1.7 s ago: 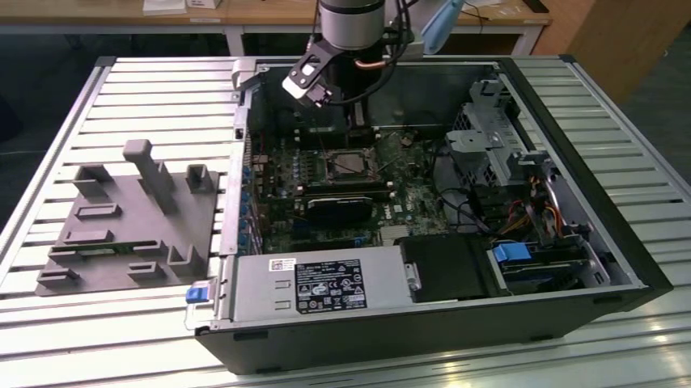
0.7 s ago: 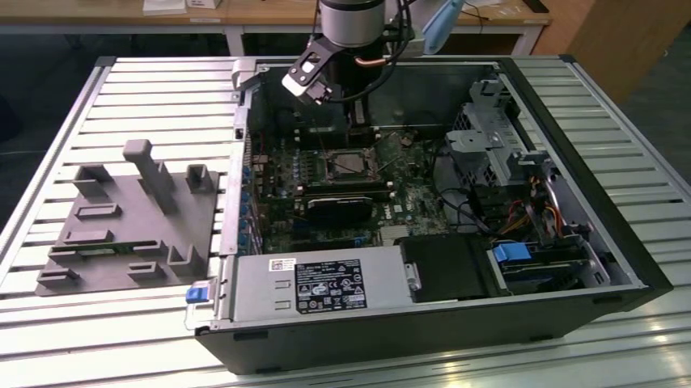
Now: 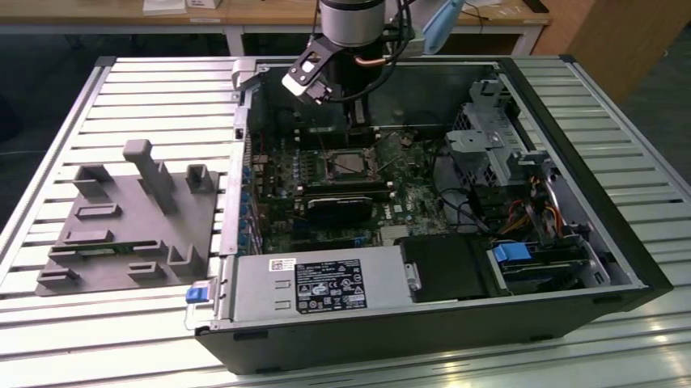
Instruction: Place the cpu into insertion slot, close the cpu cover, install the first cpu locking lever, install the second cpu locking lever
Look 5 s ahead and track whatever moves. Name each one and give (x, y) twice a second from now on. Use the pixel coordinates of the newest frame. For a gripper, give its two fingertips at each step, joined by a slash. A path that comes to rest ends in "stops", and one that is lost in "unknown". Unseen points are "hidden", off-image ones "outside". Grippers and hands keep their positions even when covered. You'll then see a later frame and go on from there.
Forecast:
gripper: (355, 148)/(355, 148) (355, 148)/(355, 148) (355, 146)/(355, 145) (356, 145)/(356, 144) (357, 144)/(357, 144) (362, 144)/(362, 144) (369, 144)/(369, 144) (378, 143)/(378, 143) (387, 143)/(387, 143) (396, 142)/(396, 142) (403, 142)/(403, 142)

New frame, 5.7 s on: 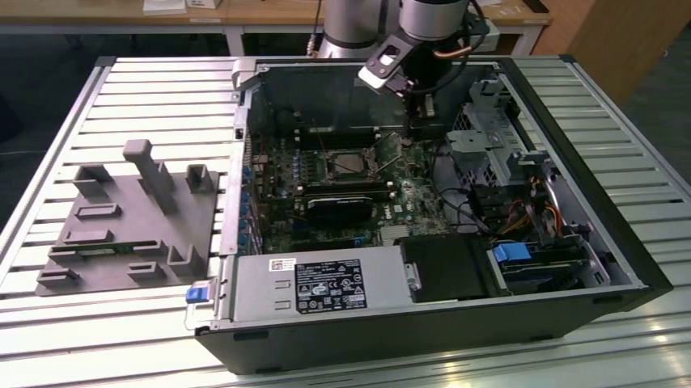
gripper: (410, 142)/(410, 142) (411, 143)/(411, 142) (411, 145)/(411, 145) (411, 147)/(411, 147) (411, 150)/(411, 150) (411, 151)/(410, 150) (408, 151)/(408, 151) (401, 152)/(401, 151) (401, 152)/(401, 152) (396, 152)/(396, 152) (388, 152)/(388, 152)

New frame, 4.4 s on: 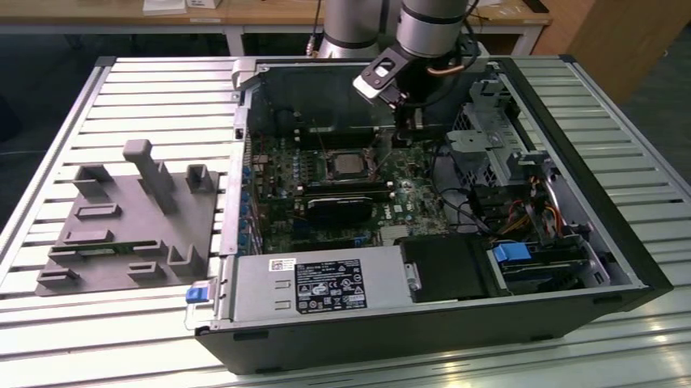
metal cpu locking lever: (383, 160) (381, 159) (378, 158) (376, 158) (373, 157) (371, 158) (369, 158) (366, 159) (364, 160) stops
gripper: (397, 152)/(397, 152) (390, 152)/(390, 152) (383, 153)/(383, 152) (380, 153)/(379, 153) (378, 153)/(378, 153) (376, 153)/(376, 153) (371, 153)/(370, 153) (364, 154)/(364, 154) (358, 157)/(358, 156) (355, 159)/(355, 159) (352, 161)/(352, 161)

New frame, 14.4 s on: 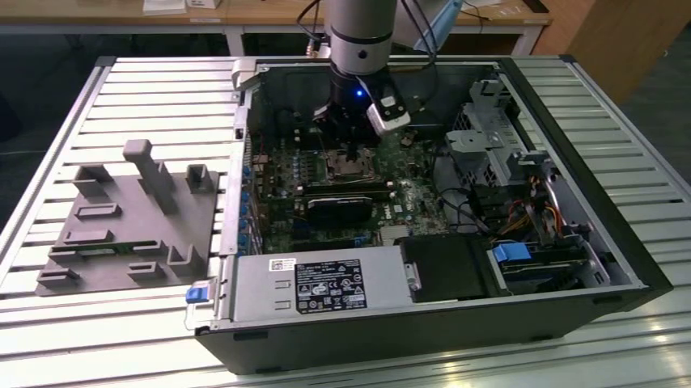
gripper: (352, 162)/(352, 162) (352, 160)/(352, 160) (352, 159)/(351, 159) (352, 161)/(352, 161) (350, 161)/(350, 161) (345, 162)/(345, 162) (340, 163)/(340, 163) (337, 164)/(336, 164) stops

